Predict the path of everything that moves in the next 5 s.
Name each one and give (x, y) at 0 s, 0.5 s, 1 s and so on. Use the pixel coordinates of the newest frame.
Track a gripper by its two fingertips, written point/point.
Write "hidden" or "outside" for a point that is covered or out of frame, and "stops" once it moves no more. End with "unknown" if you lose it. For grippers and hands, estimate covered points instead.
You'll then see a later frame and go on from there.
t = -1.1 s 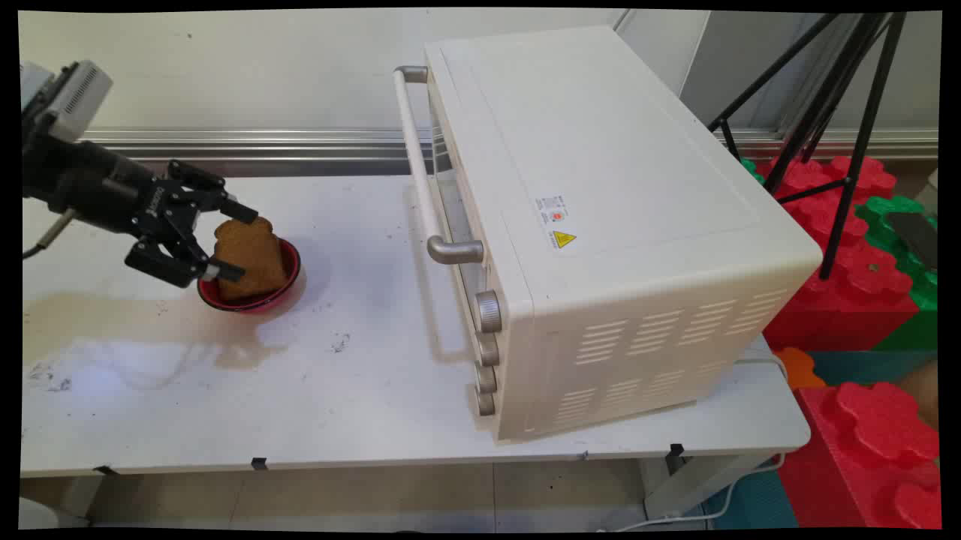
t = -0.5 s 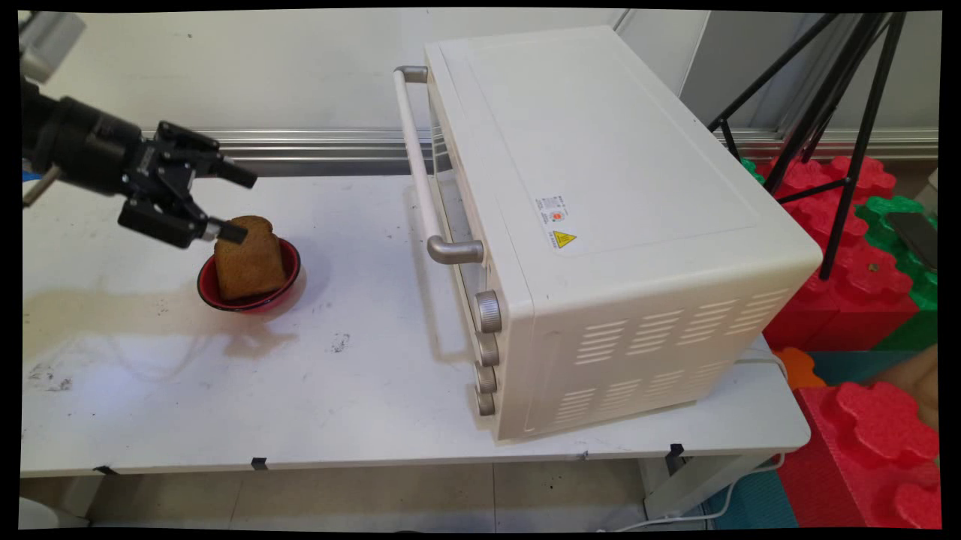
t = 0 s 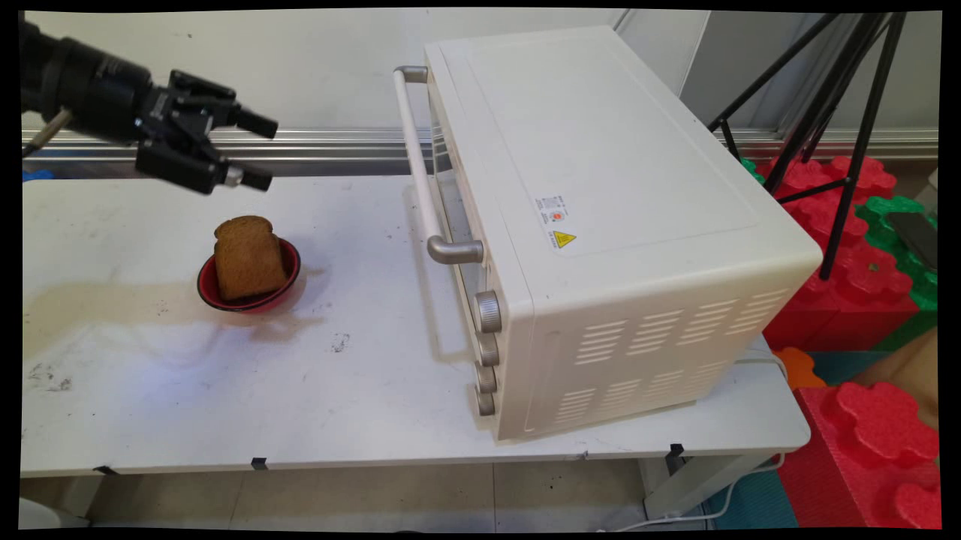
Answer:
oven door with glass and handle: (449, 210) (449, 210) (449, 210) (449, 210) (449, 210) (449, 210) (449, 210) (448, 210) (444, 211) (431, 218) (415, 226)
black robot gripper: (269, 183)/(276, 129) (311, 148)/(312, 97) (353, 112)/(348, 66) (393, 121)/(384, 74) (410, 131)/(401, 83) (426, 128)/(421, 104) (432, 133)/(432, 124) (435, 144)/(437, 137) (434, 155)/(436, 146) (413, 170)/(414, 161) (383, 188)/(386, 179)

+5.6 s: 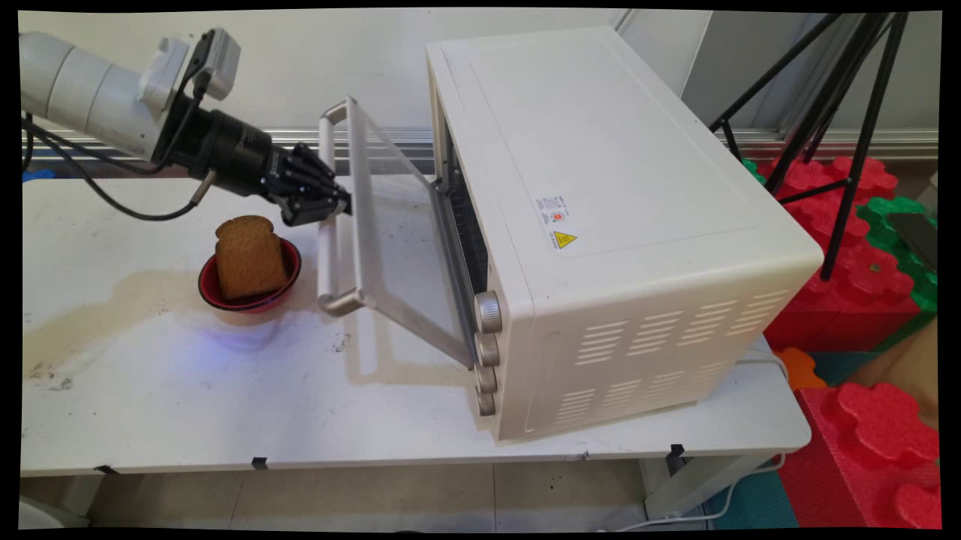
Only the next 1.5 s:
oven door with glass and handle: (396, 235) (387, 247) (377, 259) (369, 268)
black robot gripper: (348, 208)/(351, 199) (329, 234)/(332, 225) (309, 259)/(312, 250) (293, 279)/(296, 270)

